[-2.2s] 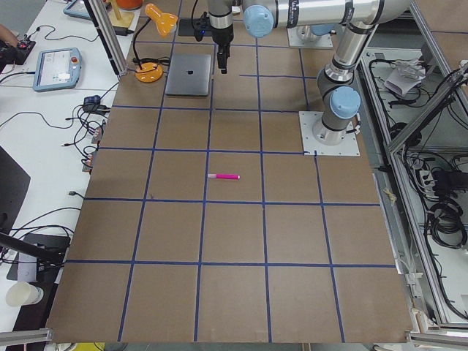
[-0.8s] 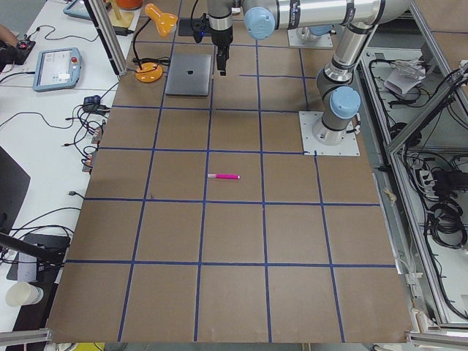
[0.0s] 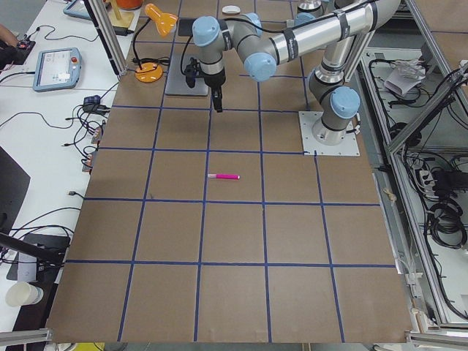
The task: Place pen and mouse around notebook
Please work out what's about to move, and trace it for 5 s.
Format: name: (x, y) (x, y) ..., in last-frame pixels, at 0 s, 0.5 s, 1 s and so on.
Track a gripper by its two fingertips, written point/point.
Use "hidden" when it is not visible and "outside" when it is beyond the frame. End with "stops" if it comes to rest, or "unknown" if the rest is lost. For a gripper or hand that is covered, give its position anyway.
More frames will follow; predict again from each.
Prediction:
pink pen: (224, 176) (224, 176) (224, 176) (224, 176) (224, 176) (224, 176) (224, 176) (223, 177) (223, 178) (219, 173) (213, 157)
white computer mouse: (231, 10) (231, 10) (231, 10) (231, 10) (231, 10) hidden hidden hidden (194, 23) stops
robot's left gripper: (220, 110)/(219, 93) (220, 143)/(220, 124) (218, 168)/(218, 149) (214, 182)/(216, 165) (216, 184)/(219, 167) (218, 183)/(221, 166) (221, 183)/(223, 169) (222, 182)/(223, 170) (222, 179)/(223, 175) (221, 177)/(221, 174) (209, 160)/(208, 157)
robot's right gripper: outside (230, 4)/outside (234, 12)/(233, 4) (233, 13)/(233, 5) (233, 14)/(232, 7) (231, 11)/(230, 6) (220, 2)/outside (201, 18)/(202, 12) (195, 27)/(196, 22) (196, 29)/(197, 23) (194, 21)/(195, 12)

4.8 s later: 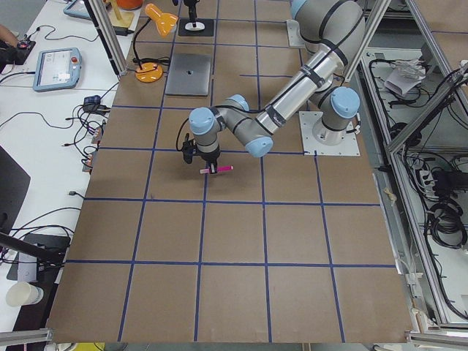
pink pen: (216, 170) (208, 143) (202, 116) (208, 88) (214, 78) (220, 69) (222, 71) (224, 73) stops
robot's left gripper: (216, 172)/(216, 169) (205, 144)/(203, 142) (203, 114)/(201, 112) (210, 90)/(207, 89) (217, 77)/(214, 76) (224, 73)/(221, 72) (227, 74)/(224, 74) (227, 75)/(224, 75) (227, 76)/(224, 75) (230, 74)/(217, 72) (215, 78)/(204, 68)
robot's right gripper: (195, 28)/(196, 19) (197, 12)/(196, 3) outside outside stops

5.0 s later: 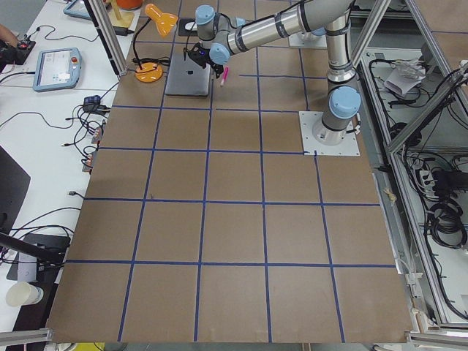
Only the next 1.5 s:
robot's left gripper: (214, 79)/(203, 68) (204, 83)/(198, 69) (203, 85)/(202, 70) (211, 77)/(212, 61)

